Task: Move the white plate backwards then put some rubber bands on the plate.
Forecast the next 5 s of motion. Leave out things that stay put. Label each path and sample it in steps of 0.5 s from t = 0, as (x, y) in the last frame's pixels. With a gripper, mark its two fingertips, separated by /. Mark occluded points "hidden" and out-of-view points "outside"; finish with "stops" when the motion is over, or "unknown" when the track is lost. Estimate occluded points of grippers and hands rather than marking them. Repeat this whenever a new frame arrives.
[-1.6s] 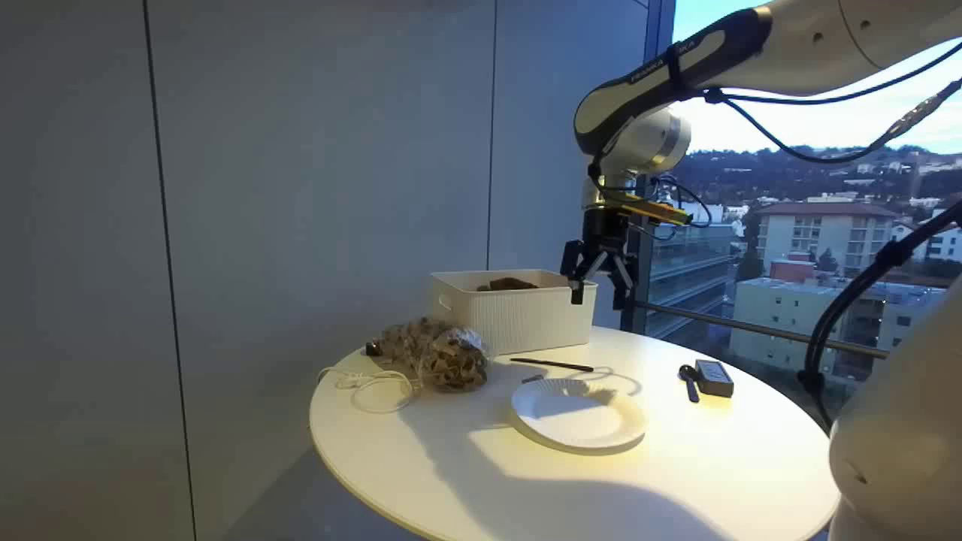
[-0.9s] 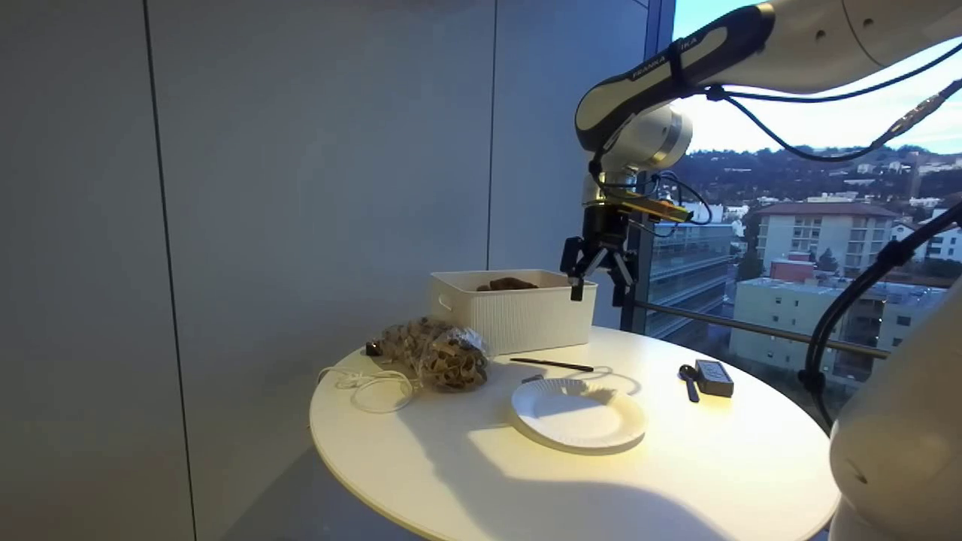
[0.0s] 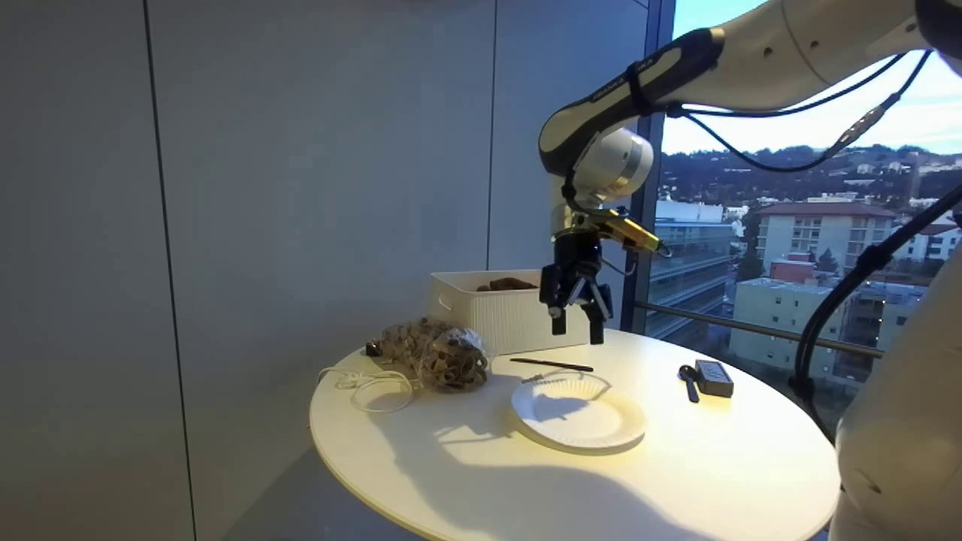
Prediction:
white paper plate: (579, 413) (569, 412) (560, 410) (551, 409) (548, 408) stops
gripper: (598, 343)/(563, 335) (541, 397)/(505, 399) (506, 395)/(468, 398) (497, 384)/(461, 391) (485, 386)/(448, 392) (487, 376)/(451, 384) (479, 371)/(442, 381) (491, 351)/(456, 360) (465, 370)/(430, 383) (483, 353)/(451, 366) (481, 354)/(449, 368)

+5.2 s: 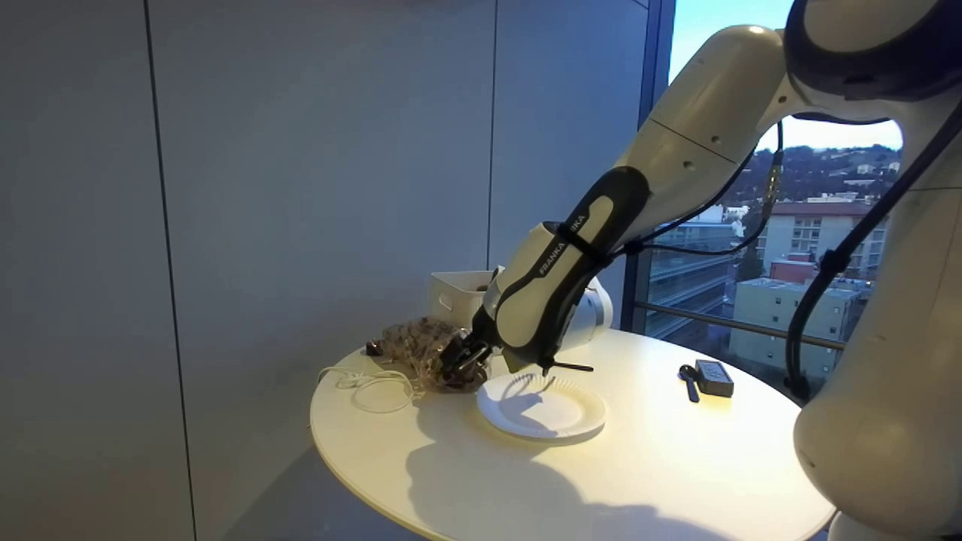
clump of tan rubber bands: (455, 367) (453, 369) (450, 371) (453, 374) (457, 376) (464, 378) (502, 368) (539, 361) (550, 382) (561, 401) (561, 402)
single tan rubber band: hidden hidden hidden hidden hidden (444, 392) (431, 404) (419, 415) stops
gripper: (476, 360)/(444, 373) (472, 356)/(441, 369) (468, 372)/(445, 383) (449, 378)/(442, 381) (453, 379)/(448, 381) (466, 375)/(461, 377) (498, 357)/(493, 360) (543, 358)/(538, 360) (561, 390)/(551, 395) (571, 383)/(542, 395) (571, 366)/(538, 378)

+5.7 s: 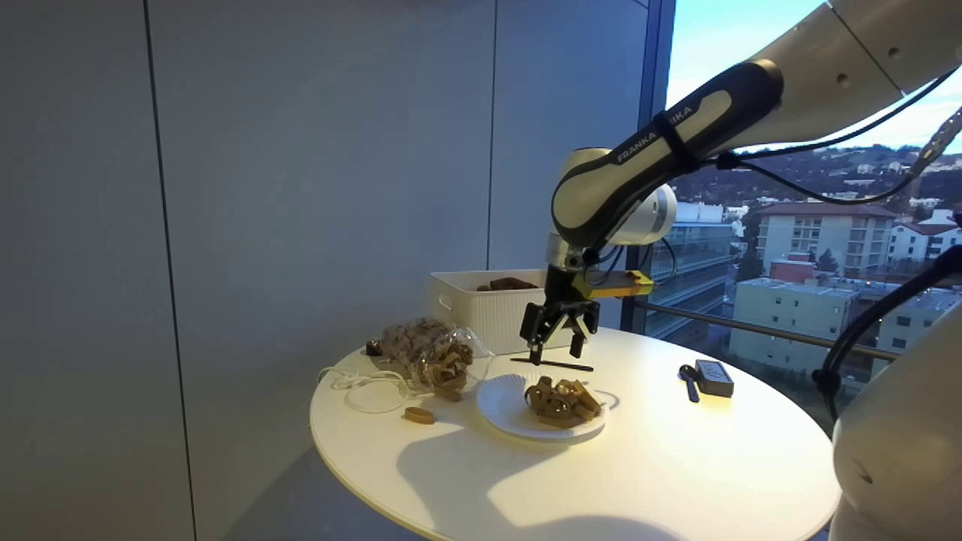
black plastic spoon: (690, 382) (690, 382) (690, 382) (690, 382) (690, 382) (690, 382) (688, 381) (670, 375) (660, 372) (665, 367) (669, 364)
gripper: (573, 355)/(536, 363) (553, 355)/(509, 357) (550, 356)/(505, 357) (576, 353)/(531, 352) (641, 355)/(595, 349) (686, 367)/(640, 358) (694, 382)/(650, 374) (692, 384)/(657, 377) (664, 387)/(654, 384) (663, 383)/(660, 382) (683, 363)/(680, 363)

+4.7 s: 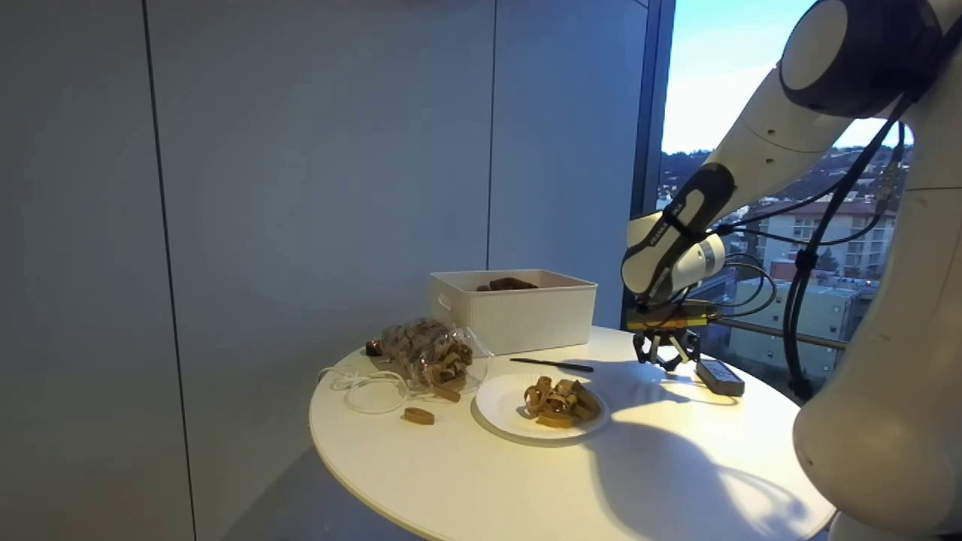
gripper: (672, 374)/(669, 374) (687, 357)/(684, 359) (667, 360)/(665, 361) (647, 373)/(639, 376) (652, 352)/(622, 356) (653, 352)/(611, 349) (666, 367)/(627, 359) (668, 375)/(639, 363) (649, 369)/(641, 364) (645, 366)/(638, 363) (666, 361)/(656, 360)

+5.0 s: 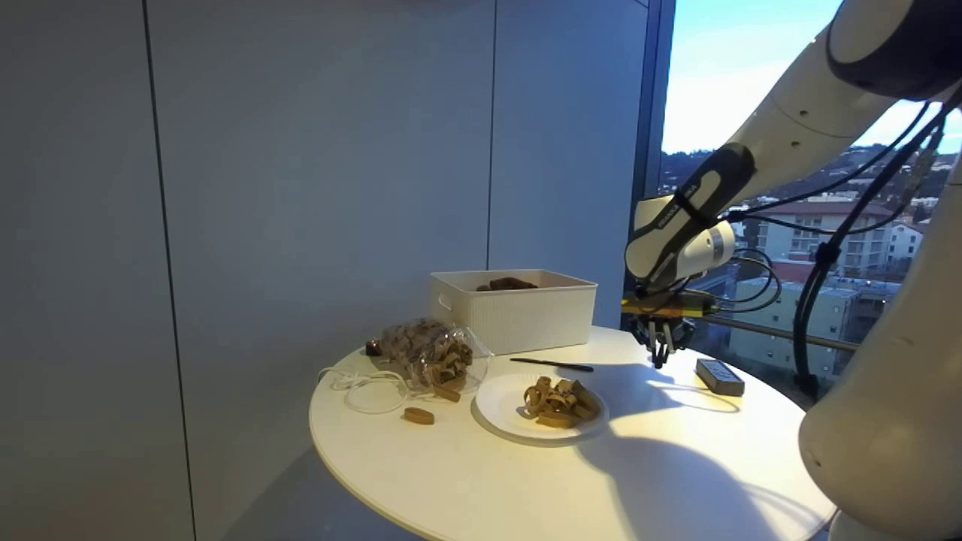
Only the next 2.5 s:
black plastic spoon: (658, 349) (675, 345) (631, 359) (602, 375) (601, 392) (601, 392)
gripper: (666, 361)/(656, 360) (692, 362)/(682, 363) (641, 370)/(633, 372) (623, 388)/(616, 391) (633, 387)/(611, 398) (660, 355)/(628, 365)

